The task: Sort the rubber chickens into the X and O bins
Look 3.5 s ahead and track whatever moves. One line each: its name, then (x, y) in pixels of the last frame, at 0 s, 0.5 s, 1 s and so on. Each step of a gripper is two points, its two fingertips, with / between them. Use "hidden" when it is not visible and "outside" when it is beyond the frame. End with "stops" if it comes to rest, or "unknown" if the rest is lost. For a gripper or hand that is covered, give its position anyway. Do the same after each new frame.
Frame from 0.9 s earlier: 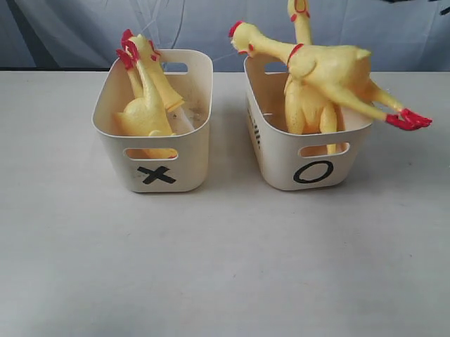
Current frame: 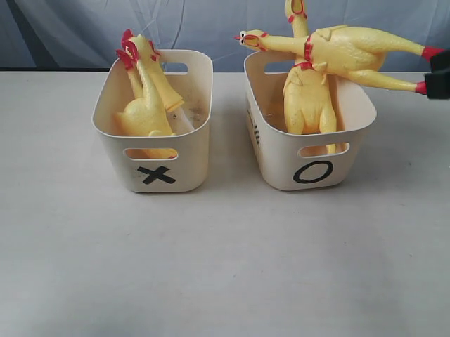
robot's right gripper: (430, 83)/(431, 82) outside outside outside outside outside stops

